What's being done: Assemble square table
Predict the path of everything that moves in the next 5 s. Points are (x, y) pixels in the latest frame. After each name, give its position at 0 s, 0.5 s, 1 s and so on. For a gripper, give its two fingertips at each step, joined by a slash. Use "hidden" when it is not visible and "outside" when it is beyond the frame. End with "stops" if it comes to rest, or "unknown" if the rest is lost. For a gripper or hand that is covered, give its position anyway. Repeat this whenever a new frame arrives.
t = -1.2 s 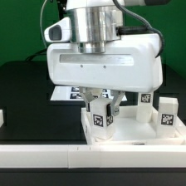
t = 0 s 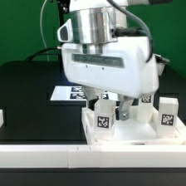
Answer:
white square tabletop with legs: (133, 127) (133, 127) (133, 127) (133, 127) (136, 128) (138, 129) (138, 129) (138, 129) (138, 129) (138, 128) (135, 127)
gripper: (95, 110)/(120, 118) (85, 113)/(122, 115) (93, 113)/(113, 115) (95, 112)/(104, 116) (103, 111)/(101, 116) (98, 109)/(116, 119) (89, 112)/(123, 117) (95, 115)/(120, 117) (100, 114)/(112, 118) (111, 111)/(108, 117) (108, 112)/(101, 118)

